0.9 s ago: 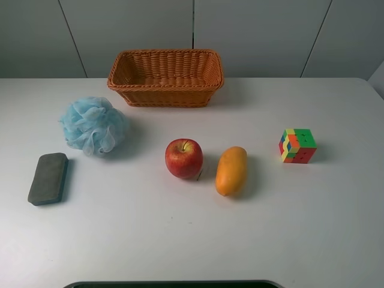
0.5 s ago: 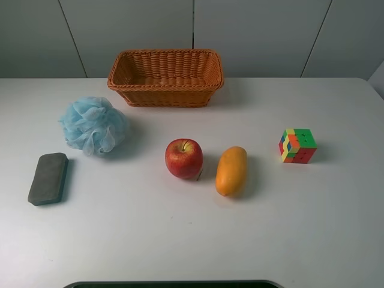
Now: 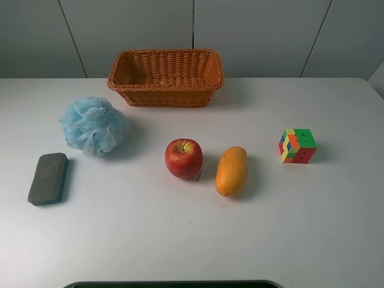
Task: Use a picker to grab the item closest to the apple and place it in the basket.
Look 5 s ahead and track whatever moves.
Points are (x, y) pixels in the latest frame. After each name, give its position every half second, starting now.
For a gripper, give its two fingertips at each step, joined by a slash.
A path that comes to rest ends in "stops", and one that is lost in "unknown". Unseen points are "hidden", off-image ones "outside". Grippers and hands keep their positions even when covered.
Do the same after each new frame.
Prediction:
yellow-orange mango: (232, 171) (232, 171) (232, 171) (232, 171) (232, 171) (232, 171) (232, 171) (236, 171) (240, 153) (224, 104) (205, 49)
black robot gripper: outside outside (326, 83)/(368, 88) (259, 122)/(314, 124) (240, 141)/(291, 142) (220, 161)/(267, 161) (211, 176)/(256, 174) (218, 177)/(252, 174) (221, 159)/(254, 156) (206, 110)/(238, 107) (186, 56)/(218, 52)

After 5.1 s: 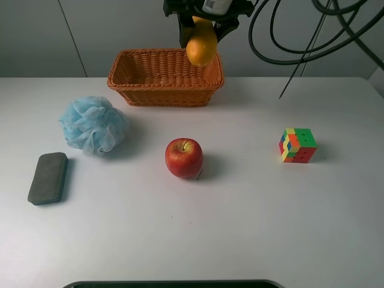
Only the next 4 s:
yellow-orange mango: (202, 40) (196, 53) (190, 51) (190, 58) (190, 77) stops
black robot gripper: (183, 47)/(215, 44) (182, 55)/(208, 52) (176, 50)/(202, 49) (172, 48)/(205, 47) (173, 52)/(208, 50) outside (335, 90)/(383, 99) outside outside

